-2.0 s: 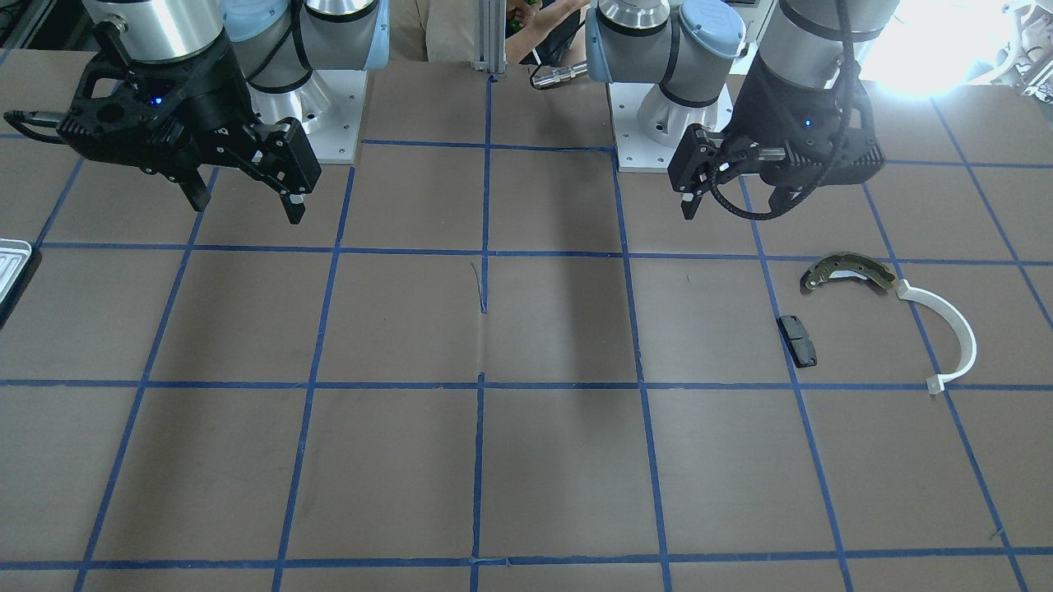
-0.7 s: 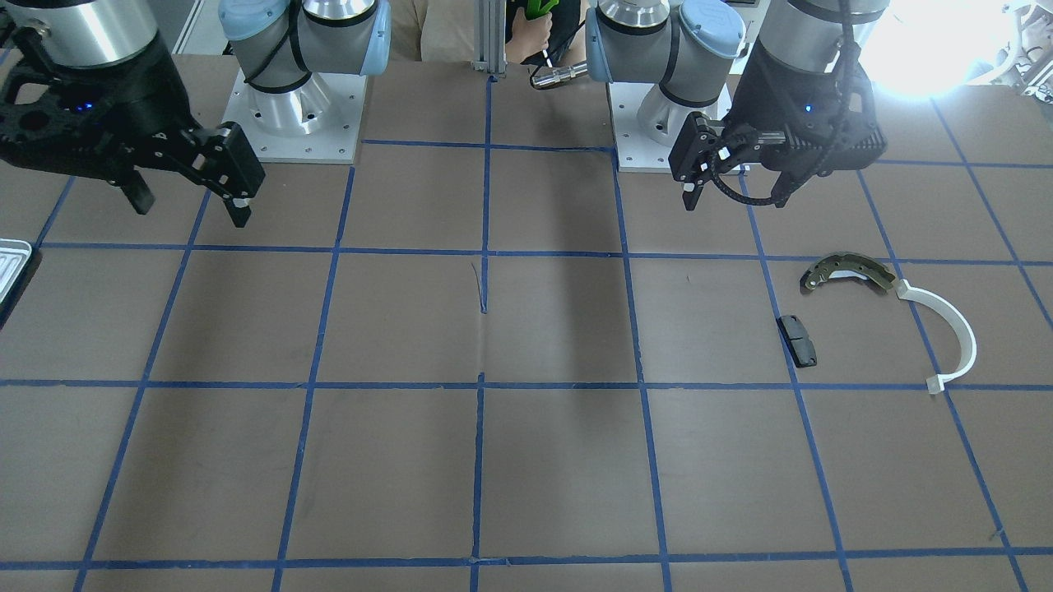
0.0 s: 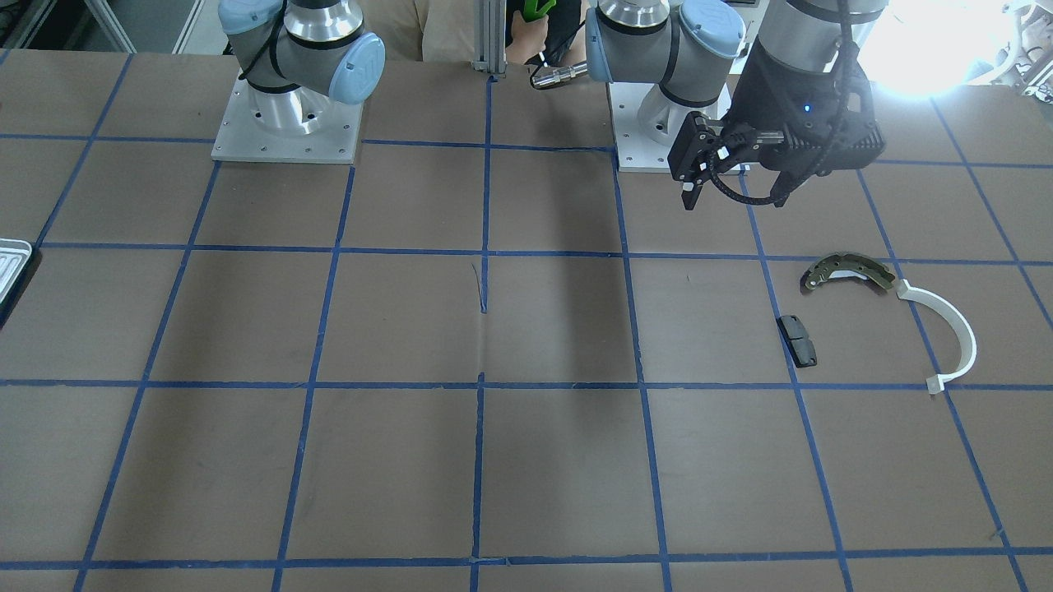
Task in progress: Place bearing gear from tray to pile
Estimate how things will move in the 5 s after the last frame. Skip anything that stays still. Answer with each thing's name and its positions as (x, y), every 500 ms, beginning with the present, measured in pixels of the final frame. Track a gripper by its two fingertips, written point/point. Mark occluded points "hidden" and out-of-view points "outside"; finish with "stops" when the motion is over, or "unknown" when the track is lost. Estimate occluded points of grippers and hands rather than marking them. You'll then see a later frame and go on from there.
robot's right gripper: outside outside outside outside outside outside outside outside outside outside (180, 253)/(153, 262)

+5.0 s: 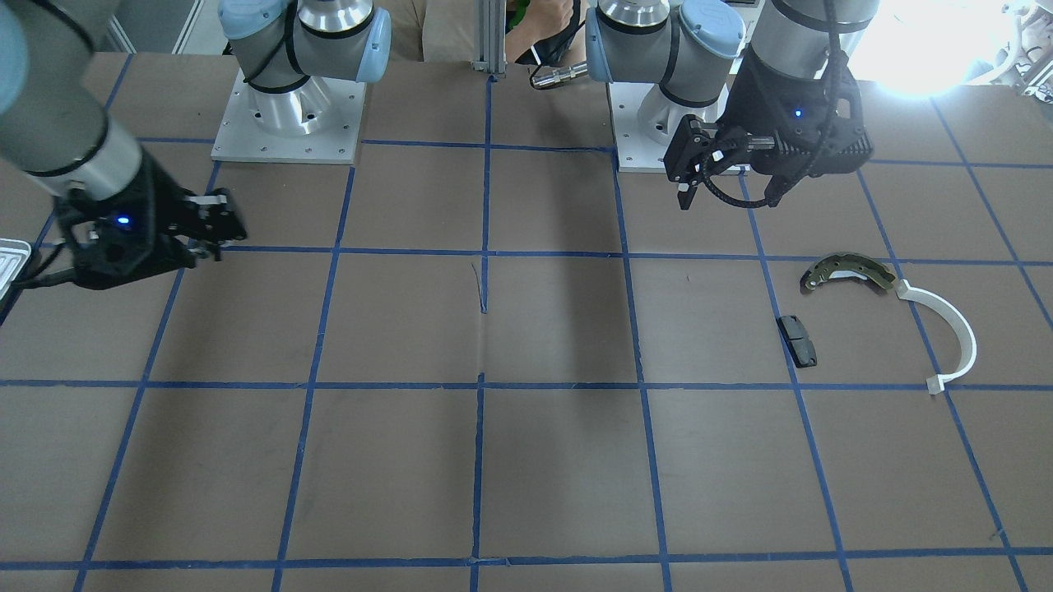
robot's left gripper: (765, 203)/(685, 206) (765, 202)/(686, 205) (764, 202)/(685, 205) (762, 203)/(683, 206) (726, 225)/(652, 231) (599, 300)/(531, 302) (527, 333)/(465, 331) (520, 349)/(463, 347) (516, 353)/(472, 353) (506, 357)/(492, 357) (554, 365)/(539, 365)
robot's right gripper: (204, 258)/(178, 265) (443, 324)/(420, 326) (507, 354)/(486, 355) (518, 354)/(463, 359) (389, 319)/(312, 329) (91, 249)/(3, 264) outside outside outside outside outside

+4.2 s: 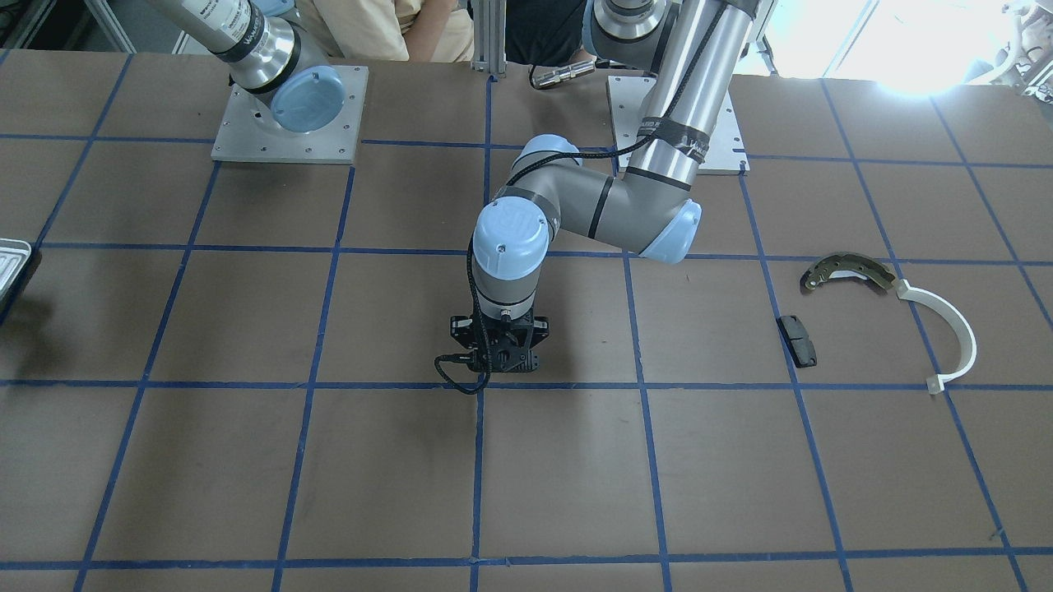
robot's left gripper: (510, 356)/(481, 356) (512, 359)/(497, 359) (627, 369)/(612, 369) (785, 363)/(770, 363) (856, 352)/(843, 351) (869, 360)/(845, 358) (877, 364)/(817, 361) (780, 360)/(719, 362) (659, 349)/(598, 357) (564, 349)/(506, 347) (541, 357)/(490, 352)
robot's right gripper: outside outside outside (95, 234)/(73, 237) (301, 261)/(283, 260) (466, 314)/(450, 312) (508, 336)/(488, 334) (508, 344)/(442, 337) (372, 255)/(286, 249) (317, 189)/(231, 186) (300, 192)/(212, 188)

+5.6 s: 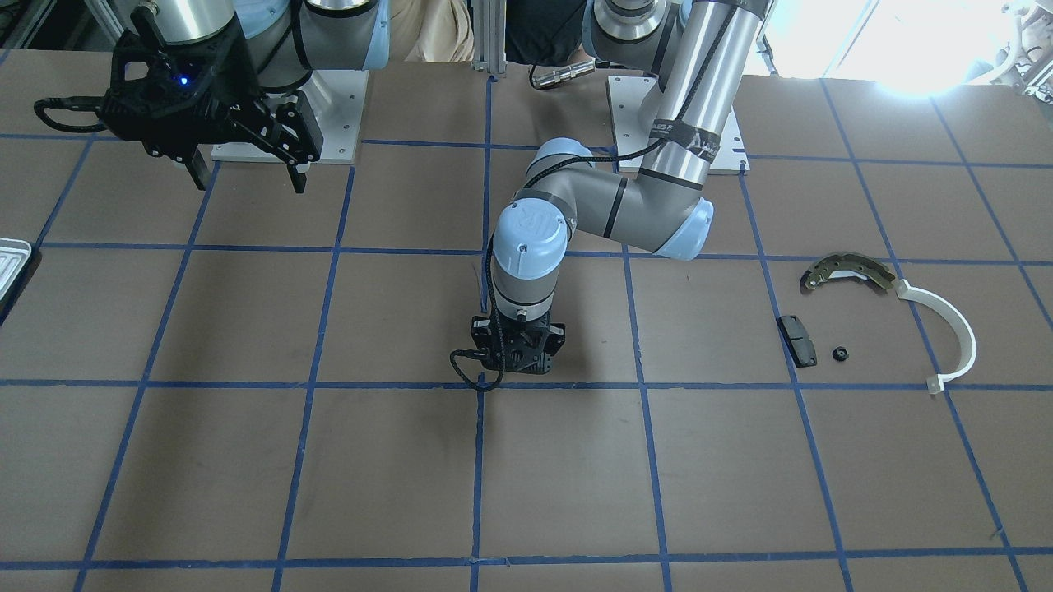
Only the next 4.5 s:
robot's left gripper: (525, 361)/(504, 359) (551, 365)/(537, 364) (687, 379)/(673, 376) (837, 374)/(824, 371) (875, 374)/(862, 371) (884, 375)/(849, 368) (900, 371)/(846, 361) (835, 347)/(768, 341) (763, 271)/(688, 264) (763, 222)/(686, 219)

